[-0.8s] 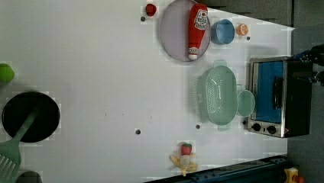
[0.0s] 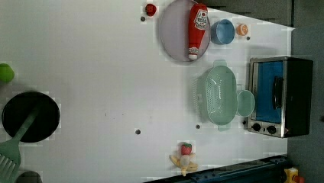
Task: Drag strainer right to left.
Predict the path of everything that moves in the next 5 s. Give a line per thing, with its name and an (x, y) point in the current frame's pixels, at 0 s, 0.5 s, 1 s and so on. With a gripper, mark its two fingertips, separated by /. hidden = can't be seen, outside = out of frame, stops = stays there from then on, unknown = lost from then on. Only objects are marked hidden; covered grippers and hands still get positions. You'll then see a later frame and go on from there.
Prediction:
green oval strainer: (217, 96) (217, 96) (217, 96) (216, 98) (214, 99) (206, 99) (198, 100) (186, 97) (168, 97) (152, 97) (144, 98)
black robot gripper: outside (217, 100)/(225, 120) (211, 98)/(219, 118) (202, 94)/(208, 115) (196, 90)/(199, 111) (194, 91)/(197, 112) (185, 90)/(188, 112) (171, 86)/(173, 109) (150, 85)/(152, 108) (132, 85)/(135, 109) (123, 84)/(127, 109)

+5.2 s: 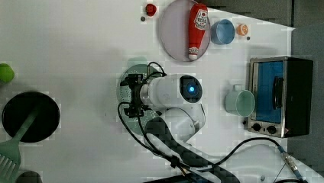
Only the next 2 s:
green oval strainer: (142, 99) (135, 100) (130, 101) stops
black robot gripper: (120, 84)/(124, 110) (112, 87)/(116, 113) (110, 93)/(116, 118) (169, 75)/(177, 102) (244, 47)/(253, 77)

